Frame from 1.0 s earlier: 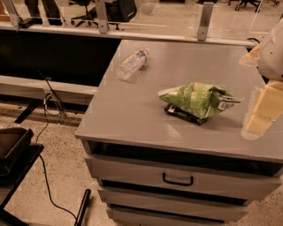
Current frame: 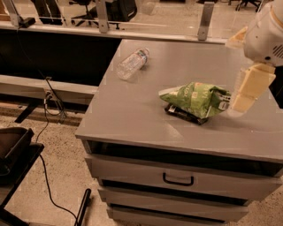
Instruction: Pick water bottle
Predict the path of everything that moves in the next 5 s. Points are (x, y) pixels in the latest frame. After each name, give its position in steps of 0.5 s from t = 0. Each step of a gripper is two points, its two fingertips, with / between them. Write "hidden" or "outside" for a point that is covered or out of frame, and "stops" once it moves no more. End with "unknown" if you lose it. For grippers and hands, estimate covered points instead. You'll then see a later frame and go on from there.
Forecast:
robot gripper: (233, 114)/(226, 45) (217, 87)/(211, 23) (200, 60)/(195, 1) (178, 64)/(162, 5) (170, 68)/(146, 9) (167, 65)/(140, 9) (165, 60)/(130, 11) (169, 61)/(130, 20) (170, 62)/(127, 29) (164, 67)/(120, 39) (159, 70)/(115, 44)

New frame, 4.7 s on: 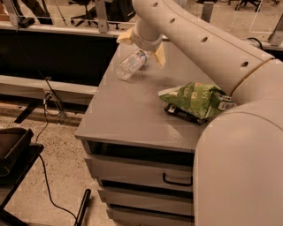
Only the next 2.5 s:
clear plastic water bottle: (132, 64) (132, 64) (132, 65) (133, 64) (135, 61) (136, 59)
robot gripper: (161, 68)/(117, 41) (158, 71)/(114, 45) (150, 72)/(118, 53) (142, 72)/(124, 58) (142, 70)/(125, 56) (142, 69)/(127, 53)

